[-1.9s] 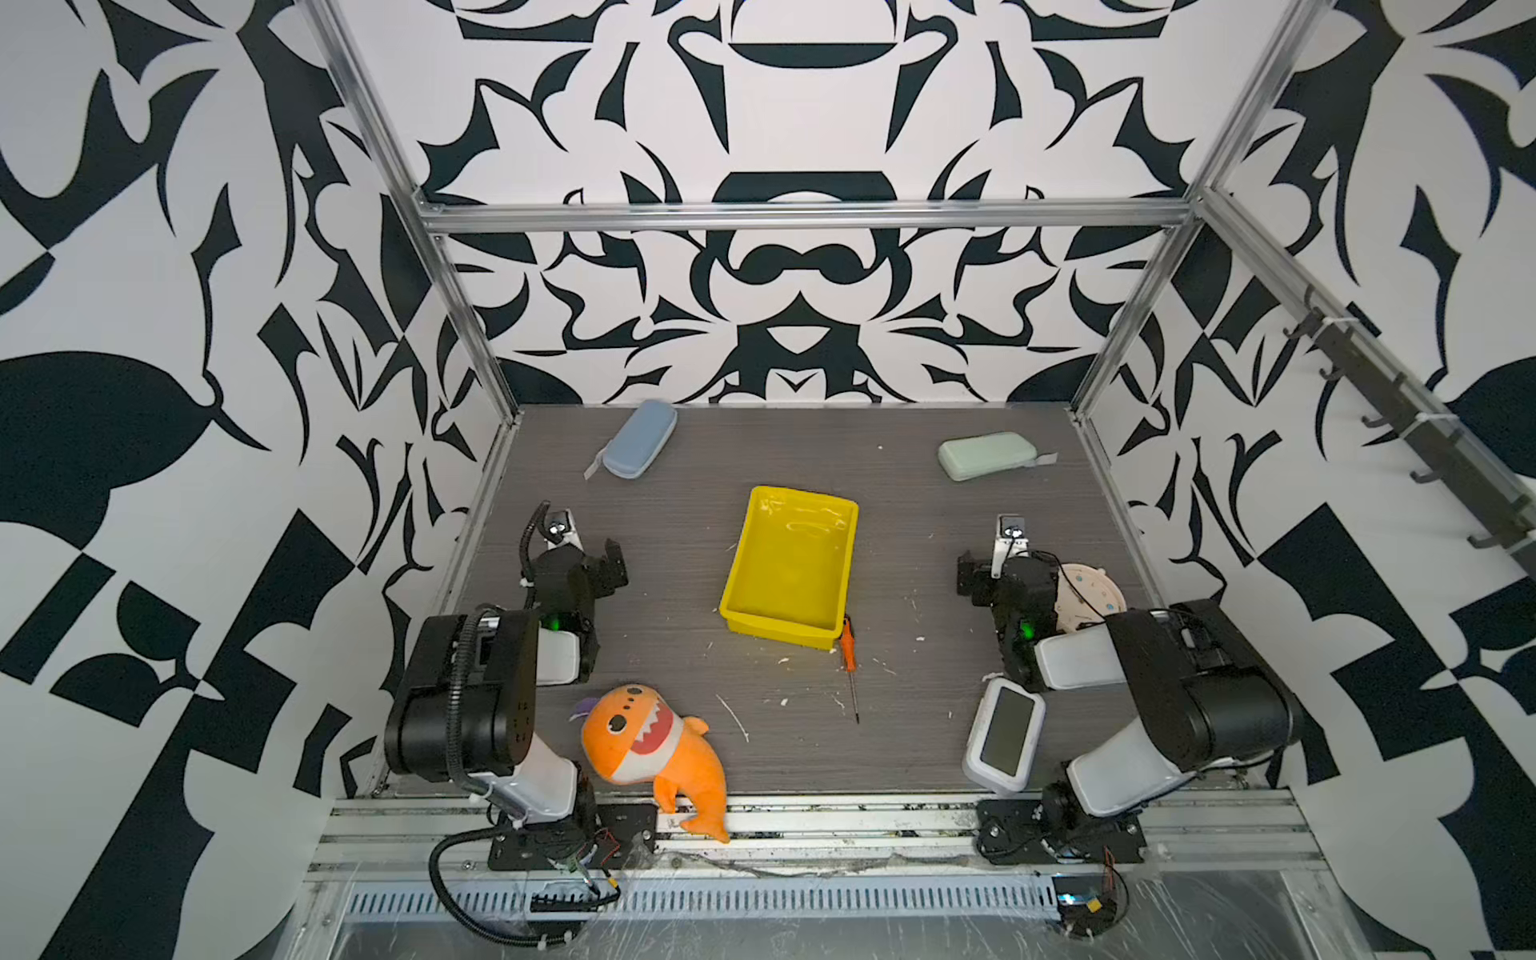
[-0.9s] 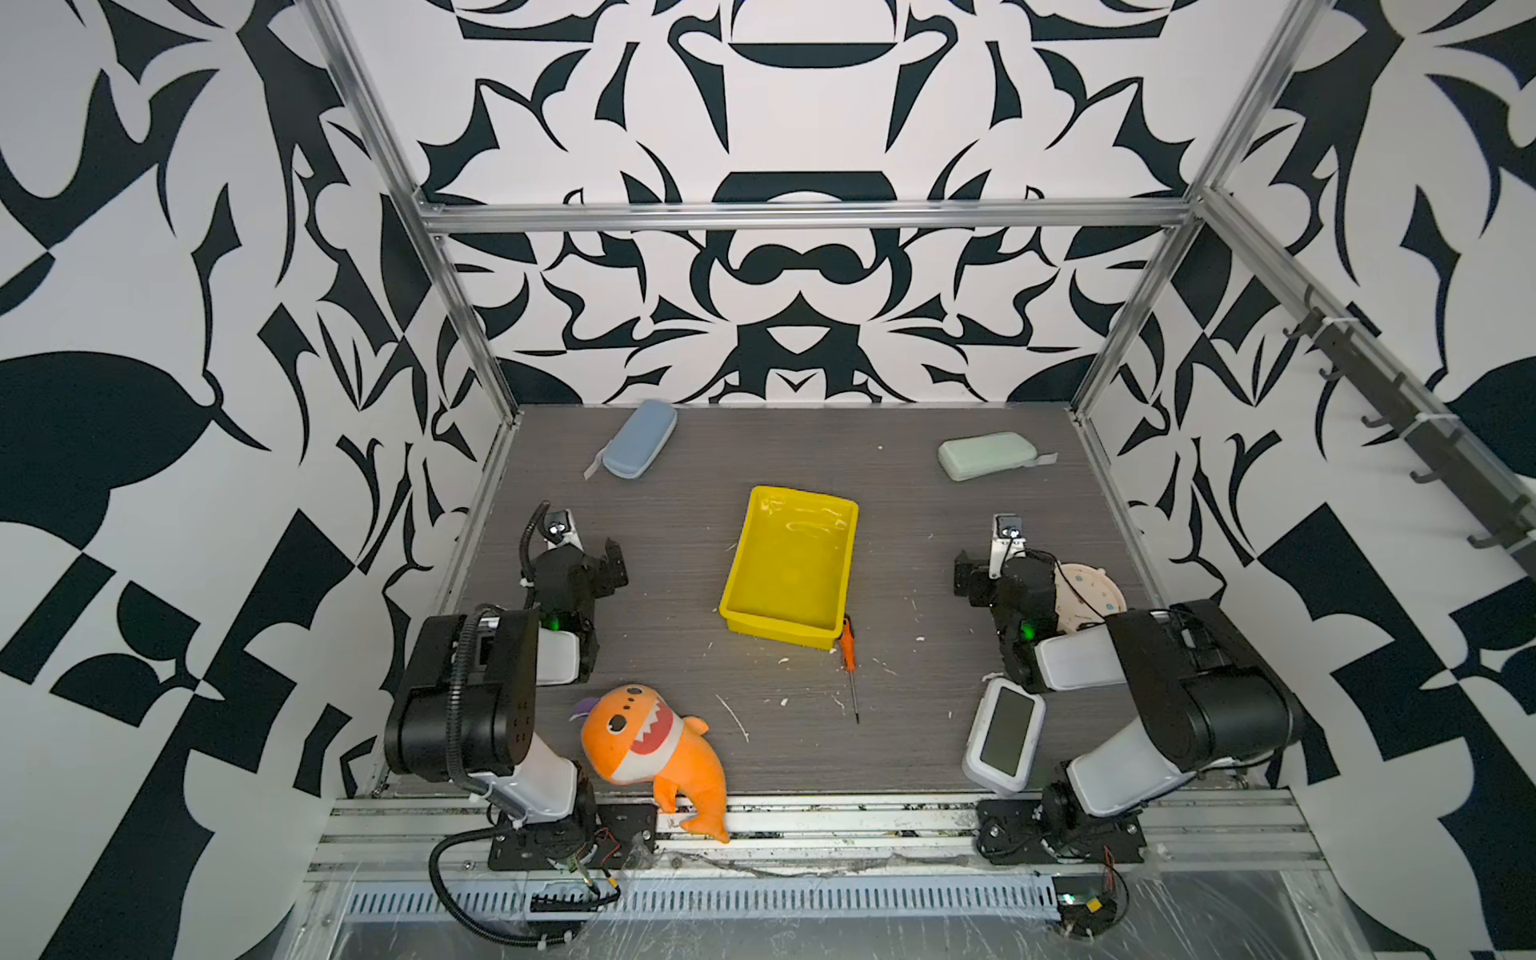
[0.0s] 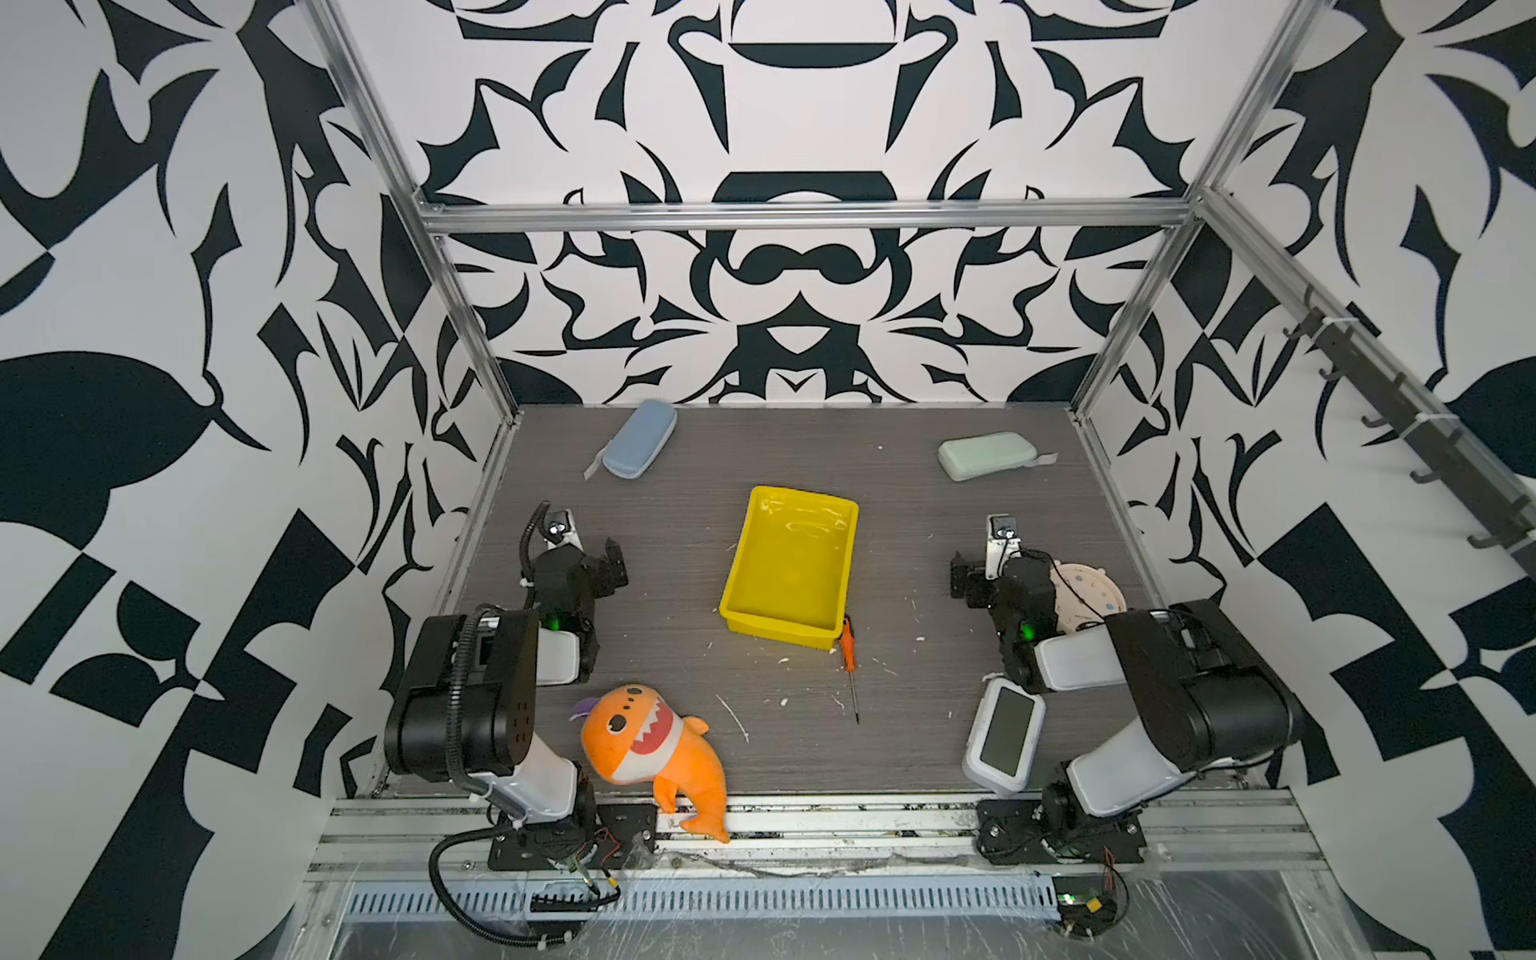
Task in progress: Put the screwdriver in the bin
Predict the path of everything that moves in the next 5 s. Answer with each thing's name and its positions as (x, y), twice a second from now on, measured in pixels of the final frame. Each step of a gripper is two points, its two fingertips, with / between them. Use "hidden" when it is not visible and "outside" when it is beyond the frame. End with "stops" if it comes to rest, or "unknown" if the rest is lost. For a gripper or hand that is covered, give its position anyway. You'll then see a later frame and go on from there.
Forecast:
left gripper: (550, 542)/(612, 542) (554, 542)/(617, 542) (580, 525)/(634, 524) (583, 550)/(626, 552) (580, 577)/(614, 580) stops
right gripper: (958, 557)/(1027, 554) (967, 559)/(1037, 559) (988, 573)/(1039, 573) (948, 593)/(987, 594) (885, 640)/(914, 641) (836, 659)/(866, 657) stops

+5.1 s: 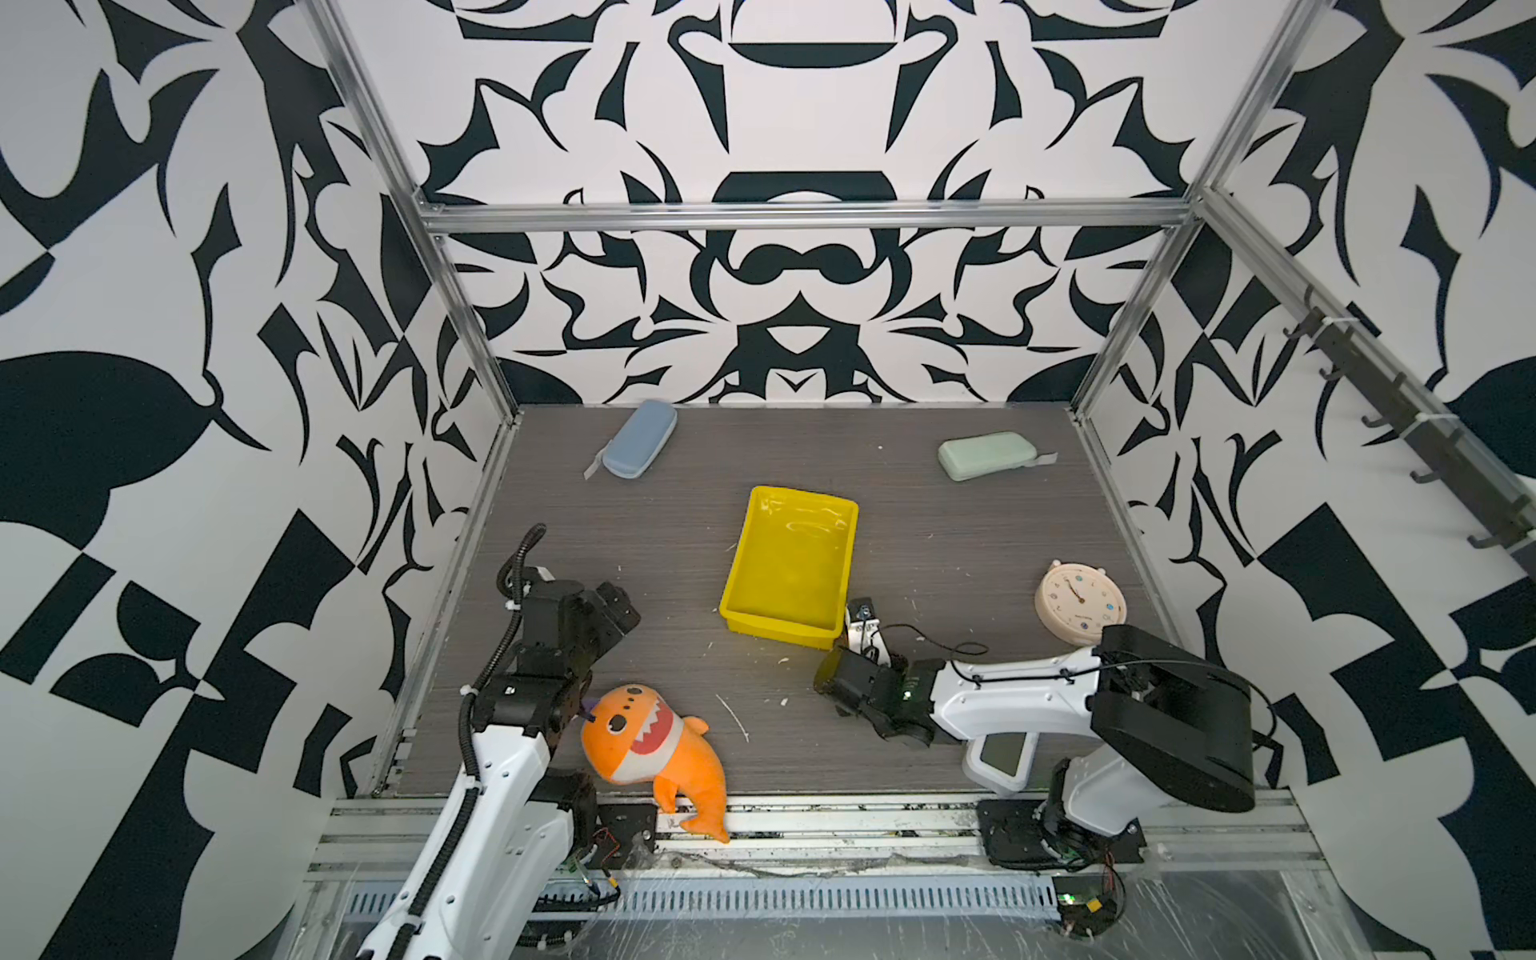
left gripper: (588, 586)/(617, 588) (608, 586)/(638, 587) (646, 594)/(678, 592) (677, 600)/(710, 595) stops
right gripper: (838, 653)/(854, 655) (846, 650)/(860, 652) (836, 630)/(850, 633) (826, 595)/(840, 598) (783, 541)/(797, 544) (779, 542)/(793, 547) (779, 547)/(800, 550) (814, 555)/(842, 559) (934, 587)/(972, 588) (951, 593)/(1008, 588) (963, 575)/(1033, 570)

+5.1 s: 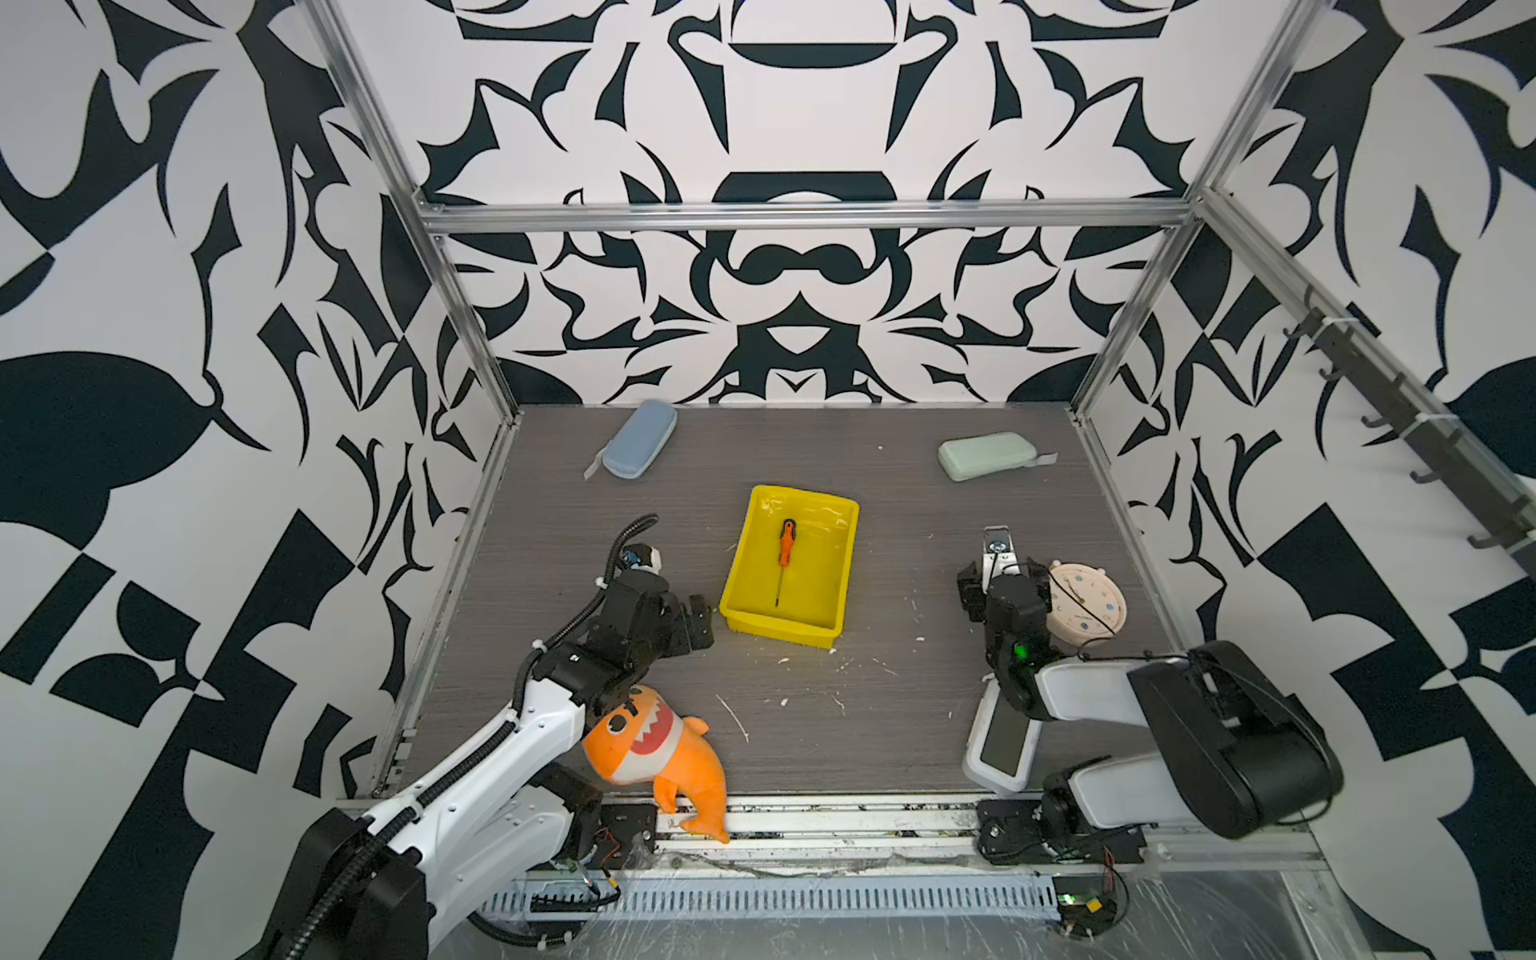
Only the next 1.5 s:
left gripper: (667, 602)/(698, 598) (650, 593)/(689, 593) (564, 566)/(650, 557) (540, 569)/(616, 554)

